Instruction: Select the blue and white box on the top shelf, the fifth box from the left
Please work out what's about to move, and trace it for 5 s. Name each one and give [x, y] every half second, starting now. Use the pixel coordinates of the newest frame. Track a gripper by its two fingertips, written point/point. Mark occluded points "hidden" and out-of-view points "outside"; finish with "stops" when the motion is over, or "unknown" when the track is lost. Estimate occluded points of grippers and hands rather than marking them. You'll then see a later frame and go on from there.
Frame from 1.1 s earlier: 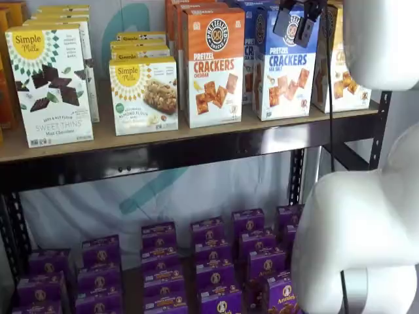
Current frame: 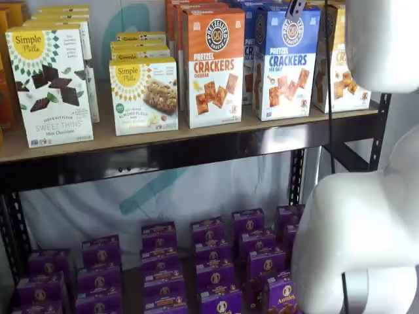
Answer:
blue and white pretzel crackers box: [285, 63] [285, 63] [285, 63] [285, 63] [285, 63] [285, 64] [285, 64] [285, 64] [286, 63] [296, 70] [309, 79]
black robot gripper: [278, 3]/[292, 18] [279, 2]/[291, 14] [281, 3]/[290, 14] [284, 14]/[293, 27] [286, 25]/[295, 39] [288, 32]/[298, 44] [289, 35]/[296, 44] [289, 35]/[296, 43] [288, 32]/[295, 41] [299, 36]/[306, 45] [314, 42]/[321, 51]

